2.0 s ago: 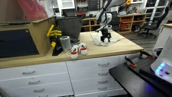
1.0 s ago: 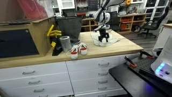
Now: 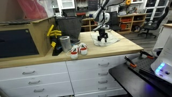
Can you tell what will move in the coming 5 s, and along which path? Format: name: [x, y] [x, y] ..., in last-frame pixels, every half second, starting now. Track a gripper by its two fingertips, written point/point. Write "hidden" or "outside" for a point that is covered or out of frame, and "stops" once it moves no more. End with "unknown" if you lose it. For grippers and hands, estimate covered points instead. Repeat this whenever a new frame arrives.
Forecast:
gripper: [106, 43]/[101, 44] [105, 43]/[100, 44] [104, 43]/[100, 44] [102, 44]/[101, 44] [101, 42]/[101, 42] [100, 42]/[100, 42] [101, 42]/[100, 42] [103, 41]/[98, 41] [103, 40]/[98, 41] [104, 40]/[100, 41] [108, 39]/[104, 41]

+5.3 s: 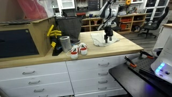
gripper: [111, 41]/[107, 43] [113, 43]/[109, 45] [111, 44]/[108, 45] [108, 46]/[105, 45] [105, 46]/[103, 45] [104, 47]/[102, 46] [102, 45]/[100, 44] [101, 45]/[99, 43] [101, 46]/[100, 44] [101, 45]/[101, 45] [100, 41]/[100, 41]

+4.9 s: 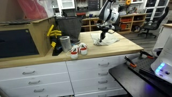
gripper: [100, 42]/[100, 42] [100, 38]/[100, 38] [99, 37]/[99, 37] [98, 36]/[98, 36] [96, 35]/[96, 35] [95, 34]/[95, 34] [95, 33]/[95, 33] [96, 33]/[96, 33] [96, 33]/[96, 33] [97, 34]/[96, 33] [100, 33]/[98, 32]

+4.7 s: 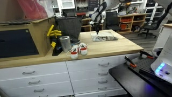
gripper: [97, 34]/[96, 32] [103, 33]/[100, 32] [110, 33]/[106, 33] [114, 36]/[110, 36] [114, 37]/[112, 37] [114, 35]/[114, 35] [112, 34]/[112, 34] [110, 33]/[110, 33] [108, 33]/[108, 33] [108, 32]/[108, 32] [109, 31]/[109, 31]

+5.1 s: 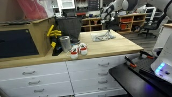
gripper: [109, 31]/[109, 31] [110, 31]/[110, 30] [107, 31]/[107, 29] [104, 30]/[101, 29] [105, 32]/[101, 31] [108, 35]/[102, 35] [110, 35]/[103, 37] [111, 35]/[105, 37] [110, 35]/[104, 37] [107, 38]/[103, 39] [104, 38]/[104, 38]

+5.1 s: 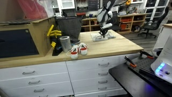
light grey printed cloth: [103, 36] [103, 36] [103, 37] [105, 38] [108, 40] [110, 42] stops
gripper: [104, 37]/[104, 37] [105, 39]/[105, 39] [105, 39]/[105, 39] [110, 41]/[110, 41] [116, 43]/[116, 43] [119, 44]/[117, 45] [117, 44]/[116, 44] [116, 45]/[116, 45] [115, 46]/[115, 46] [115, 46]/[114, 46] [115, 38]/[110, 40]

